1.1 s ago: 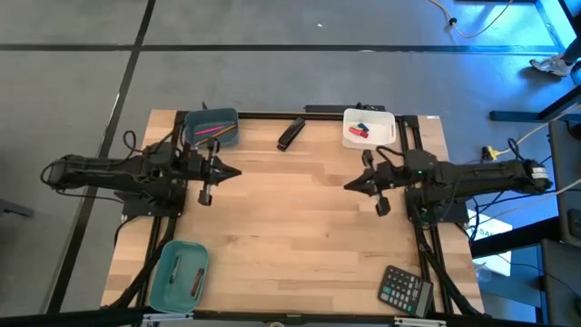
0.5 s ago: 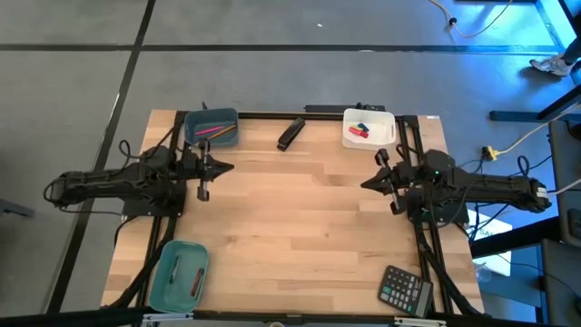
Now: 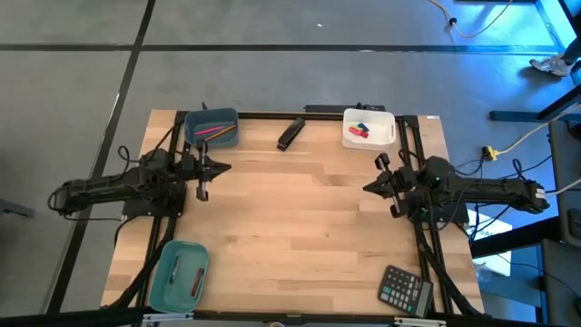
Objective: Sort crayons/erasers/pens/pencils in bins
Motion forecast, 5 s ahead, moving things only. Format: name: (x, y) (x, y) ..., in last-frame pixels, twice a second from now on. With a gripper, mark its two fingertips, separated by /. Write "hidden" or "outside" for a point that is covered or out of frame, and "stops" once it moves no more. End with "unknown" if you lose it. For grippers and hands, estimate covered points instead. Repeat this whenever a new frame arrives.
robot's left gripper: (231, 166)/(231, 166) (231, 172)/(231, 173) (229, 174)/(229, 174) (230, 171)/(230, 172) (229, 173)/(229, 173) (228, 171)/(228, 171) (226, 172)/(226, 172) (229, 187)/(229, 187) stops
robot's right gripper: (363, 188)/(363, 188) (363, 194)/(363, 194) (363, 197)/(363, 197) (363, 201)/(363, 201) (364, 201)/(364, 201) (364, 204)/(364, 204) (366, 207)/(366, 207) (364, 203)/(364, 203) (362, 204)/(362, 203) (363, 205)/(362, 203) (377, 201)/(377, 199)

